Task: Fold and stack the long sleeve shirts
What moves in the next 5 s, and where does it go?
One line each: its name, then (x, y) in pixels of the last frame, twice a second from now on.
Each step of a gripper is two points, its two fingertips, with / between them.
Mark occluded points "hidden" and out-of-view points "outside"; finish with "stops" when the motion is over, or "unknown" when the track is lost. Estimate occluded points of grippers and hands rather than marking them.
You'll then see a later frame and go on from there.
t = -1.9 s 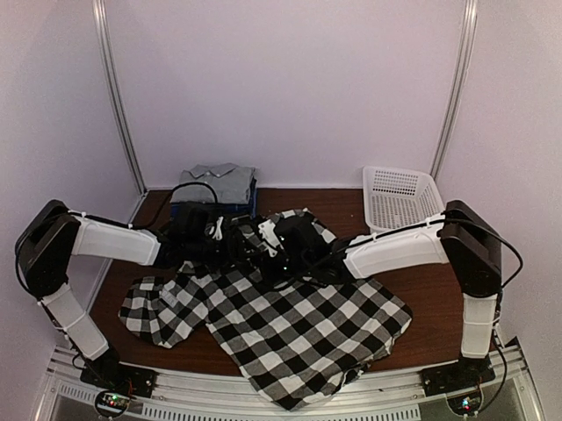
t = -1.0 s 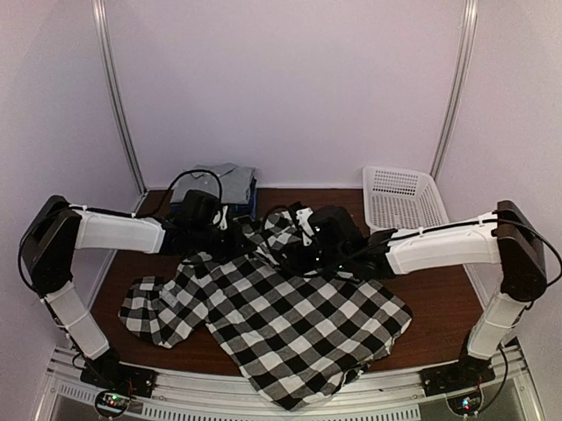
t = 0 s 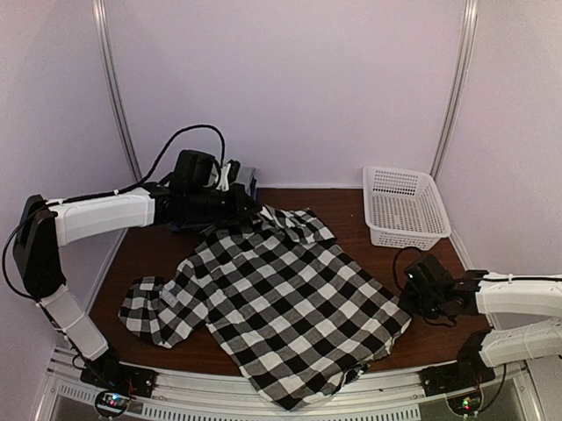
black and white checked shirt: (276, 305) (276, 304) (276, 303) (275, 302) (274, 302) (270, 302) (266, 302) (264, 302) (263, 303) (264, 307) (265, 310)
robot's left gripper: (260, 209)/(261, 209) (264, 195)/(265, 195) (269, 184)/(269, 184) (270, 178)/(270, 178) (260, 165)/(260, 165) (218, 171)/(218, 171) (189, 191)/(190, 190) (171, 191)/(172, 191) (163, 191)/(163, 191) (163, 215)/(163, 215) (187, 223)/(187, 223)
robot's right gripper: (401, 296)/(417, 302) (395, 298)/(404, 300) (396, 304)/(409, 306) (403, 306)/(407, 306) (397, 287)/(397, 287) (372, 316)/(372, 316) (353, 342)/(353, 342) (354, 347)/(354, 347) (365, 348)/(365, 348) (363, 356)/(365, 355) (344, 314)/(359, 313)

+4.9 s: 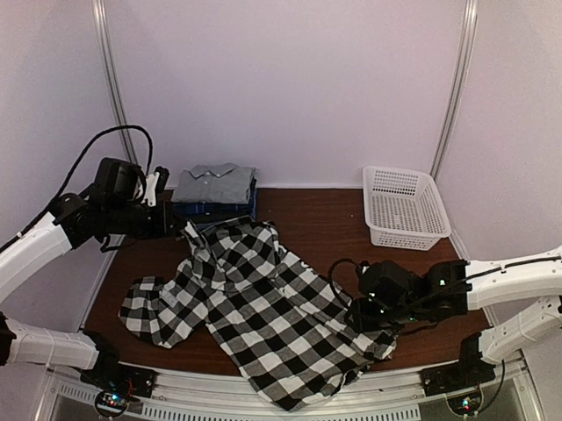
robot's left gripper: (185, 223)/(185, 223) (229, 225)/(229, 224) (268, 230)/(268, 230) (262, 233)/(262, 233) (266, 228)/(266, 228) (249, 213)/(250, 213) (201, 200)/(201, 200) (167, 225)/(168, 225) (201, 225)/(201, 225) (312, 252)/(312, 252) (334, 290)/(347, 300)
robot's right gripper: (345, 319)/(359, 317) (352, 283)/(363, 285) (337, 295)/(345, 297) (350, 309)/(358, 312) (354, 323)/(362, 326) (348, 300)/(360, 303) (328, 314)/(342, 313) (330, 333)/(344, 330) (331, 318)/(347, 317) (351, 276)/(368, 279) (358, 292)/(378, 295)

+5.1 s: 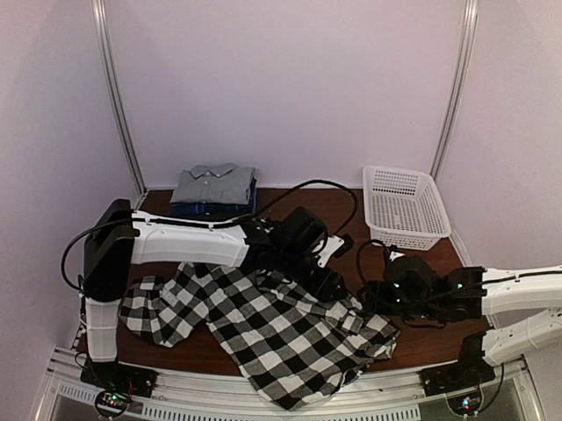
black and white checked shirt: (268, 311) (268, 311) (268, 311) (268, 311) (268, 311) (268, 311) (268, 311) (268, 311) (271, 310) (282, 310) (284, 310)
robot's left gripper: (331, 286)/(346, 296) (277, 264)/(293, 268) (271, 265)/(286, 268) (268, 262)/(284, 264) (270, 268)/(284, 270) (265, 258)/(279, 259) (234, 243)/(249, 242) (221, 239)/(235, 237) (227, 251)/(240, 249) (255, 248)/(268, 248) (247, 241)/(260, 240)
robot's right gripper: (358, 294)/(378, 297) (357, 314)/(373, 315) (355, 325)/(363, 325) (358, 321)/(358, 321) (361, 328)/(371, 329) (340, 299)/(349, 300) (345, 317)/(353, 317) (310, 276)/(320, 276) (306, 290)/(316, 290) (334, 299)/(344, 299) (316, 263)/(327, 263)

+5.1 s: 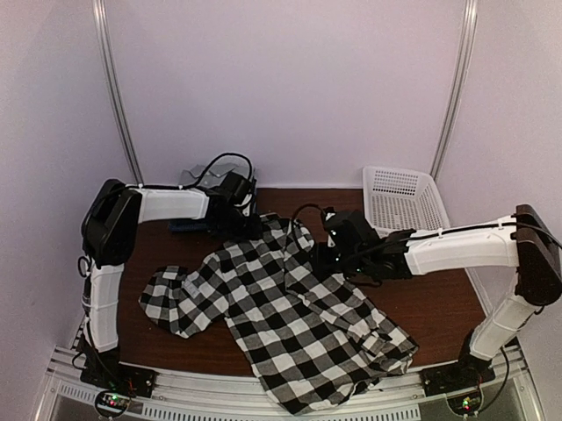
robot's left gripper: (251, 238)/(264, 237) (296, 240)/(308, 239) (292, 242)/(303, 241) (283, 234)/(295, 232) (246, 231)/(259, 230) (183, 262)/(199, 259) (169, 277)/(189, 274) (166, 277)/(185, 274) (172, 272)/(177, 271) (180, 261)/(181, 261) (227, 251)/(228, 251)
robot's right gripper: (309, 256)/(320, 256) (325, 273)/(335, 274) (334, 288)/(343, 289) (337, 295)/(347, 296) (335, 267)/(352, 270) (339, 263)/(356, 265) (338, 263)/(356, 264) (339, 266)/(356, 267) (339, 269)/(356, 271) (338, 269)/(355, 270) (315, 259)/(332, 261)

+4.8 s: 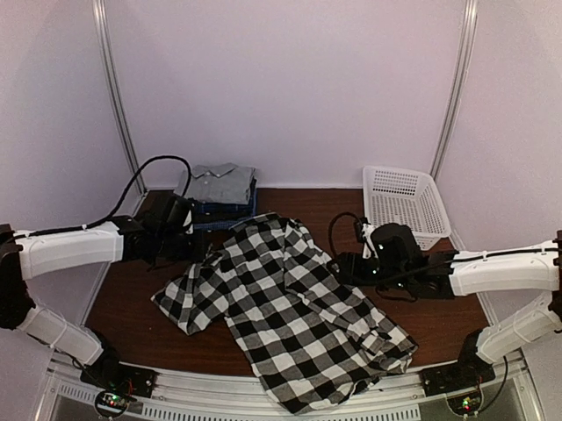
robot's left gripper: (206, 248)/(207, 248) (243, 249)/(243, 249) (261, 252)/(261, 252) (274, 269)/(274, 269) (270, 274)/(275, 276) (264, 271)/(279, 277) (264, 272)/(272, 274) (245, 258)/(246, 258) (221, 242)/(222, 241) (209, 241)/(210, 241) (203, 240)/(204, 239)
robot's right gripper: (327, 265)/(345, 267) (289, 255)/(306, 264) (271, 249)/(282, 271) (278, 260)/(281, 274) (280, 272)/(280, 272) (273, 259)/(273, 259) (272, 259)/(272, 259) (276, 255)/(285, 260) (275, 356)/(291, 350) outside/(280, 416) outside/(289, 409)

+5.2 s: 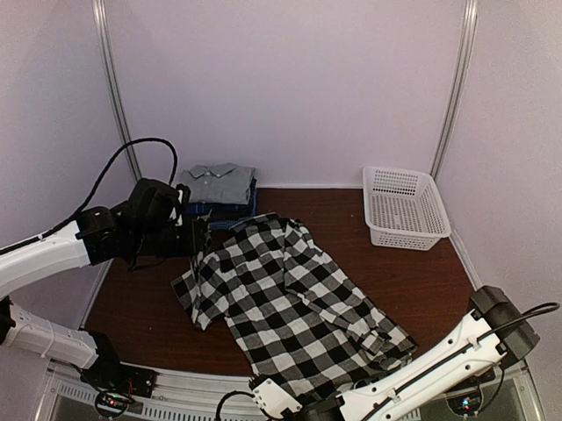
black and white checked shirt: (292, 309) (292, 309) (293, 307) (298, 303) (307, 299) (315, 300) (316, 300) (317, 300) (317, 303) (318, 307) (318, 309)
robot's left gripper: (203, 240)/(204, 239) (200, 238)/(201, 238) (194, 226)/(195, 226) (193, 175)/(194, 175) (244, 146)/(245, 145) (279, 155)/(280, 155) (287, 149)/(288, 149) (291, 150)/(292, 150) (294, 178)/(295, 178) (288, 235)/(289, 235) (255, 290)/(274, 290)
robot's right gripper: (275, 419)/(293, 406) (277, 412)/(290, 402) (283, 412)/(283, 412) (296, 395)/(296, 395) (339, 358)/(339, 358) (356, 360)/(356, 360) (363, 363)/(363, 363) (364, 366)/(367, 366) (351, 346)/(369, 342) (339, 298)/(359, 297) (320, 301)/(340, 299)

